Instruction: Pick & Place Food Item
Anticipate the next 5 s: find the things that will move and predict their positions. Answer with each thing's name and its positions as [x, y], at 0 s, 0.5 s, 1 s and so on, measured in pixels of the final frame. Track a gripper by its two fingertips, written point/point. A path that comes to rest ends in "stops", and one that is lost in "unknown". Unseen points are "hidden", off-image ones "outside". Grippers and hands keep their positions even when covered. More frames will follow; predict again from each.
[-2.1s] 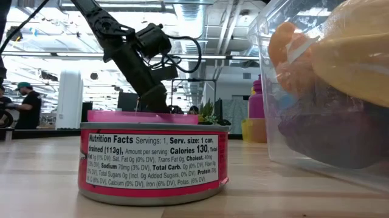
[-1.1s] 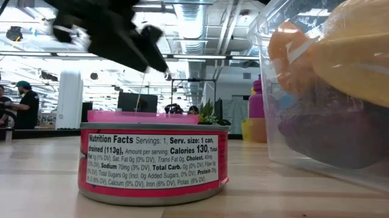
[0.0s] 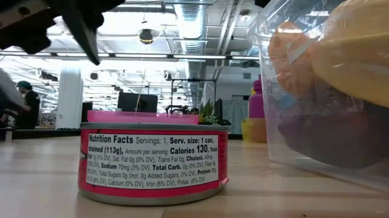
red tuna can: [154, 163] [164, 162] [175, 161] [184, 162] [182, 161] [167, 146] [145, 123] [137, 118] [132, 118] [129, 116] [126, 121]
robot's left gripper: [98, 65]/[30, 108] [127, 97]/[56, 149] [127, 122]/[99, 139] [125, 108]/[123, 108] [154, 105]/[154, 105] [124, 153]/[124, 153] [142, 75]/[142, 75] [160, 36]/[150, 10] [143, 74]/[139, 39] [137, 94]/[138, 67] [138, 111]/[140, 84]
robot's right gripper: outside/[253, 1] outside/[253, 3] outside/[253, 4] outside/[253, 5] outside/[253, 5] outside/[254, 6] outside/[254, 7] outside/[254, 9] [251, 3]/[255, 12] stops

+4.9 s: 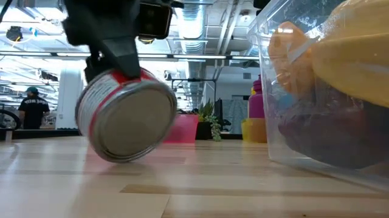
red tuna can: [126, 115] [125, 143] [126, 144] [142, 145] [157, 117] [165, 92] [167, 59] [161, 77] [161, 99] [162, 116] [162, 118]
green tuna can: hidden hidden hidden hidden [9, 157] [37, 152] [46, 151] stops
robot's left gripper: [137, 110]/[139, 82] [134, 121]/[127, 104] [134, 116]/[96, 130] [120, 139]/[115, 142] [143, 121]/[143, 121] [161, 91]/[161, 91] [168, 52]/[168, 52] [162, 73]/[162, 73] [164, 100]/[164, 100] [167, 108]/[167, 108] [167, 108]/[168, 109]
robot's right gripper: [251, 4]/[255, 13] [251, 5]/[255, 13] [251, 9]/[255, 16] [251, 13]/[256, 19] [251, 14]/[256, 20] [251, 15]/[256, 21] [251, 17]/[256, 22] stops

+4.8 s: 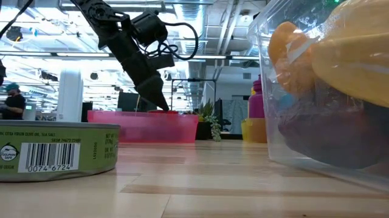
green tuna can: [46, 151] [46, 151] [46, 151] [46, 151] [46, 151] [49, 152] [108, 125] [148, 81] [158, 87] [166, 97] [165, 109]
robot's left gripper: [167, 108]/[167, 109] [167, 105]/[169, 108] [170, 73]/[167, 74] [105, 76]/[61, 85] [40, 105]/outside [25, 129]/outside [70, 113]/[70, 114] [136, 77]/[136, 77] [159, 91]/[159, 91] [166, 92]/[166, 92] [167, 103]/[167, 103]
robot's right gripper: [251, 19]/[256, 24] [251, 20]/[256, 24] [251, 20]/[256, 24] [251, 20]/[256, 25] [251, 21]/[257, 26] [252, 23]/[257, 27] [252, 24]/[257, 28] [252, 26]/[259, 29] stops

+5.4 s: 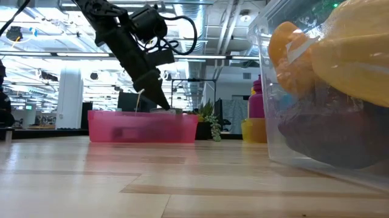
robot's left gripper: [168, 107]/[168, 107] [170, 105]/[171, 107] [191, 21]/[190, 10] [146, 4]/outside [114, 42]/[103, 33] [100, 44]/[86, 35] [103, 47]/[92, 39] [104, 49]/[95, 42] [107, 33]/[98, 23] [107, 36]/[98, 26] [107, 39]/[98, 30]
robot's right gripper: [252, 28]/[259, 30] [252, 28]/[259, 30] [252, 30]/[259, 33] [252, 30]/[259, 33] [252, 29]/[259, 33] [252, 32]/[259, 35] outside outside/[297, 2] [325, 1]/[302, 24] [308, 29]/[296, 46] outside/[319, 23]

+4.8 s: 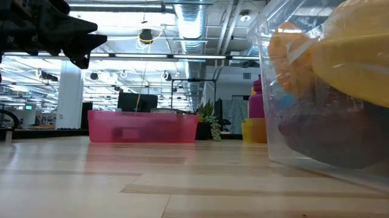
robot's left gripper: [107, 39]/[98, 29] [108, 46]/[100, 39] [123, 74]/[120, 70] [125, 72]/[122, 68] [119, 60]/[114, 54] [107, 66]/[103, 61] [107, 72]/[102, 68] [110, 75]/[105, 71] stops
robot's right gripper: outside/[309, 18] [331, 26]/[311, 42] [318, 44]/[300, 54] [317, 51]/[298, 61] stops

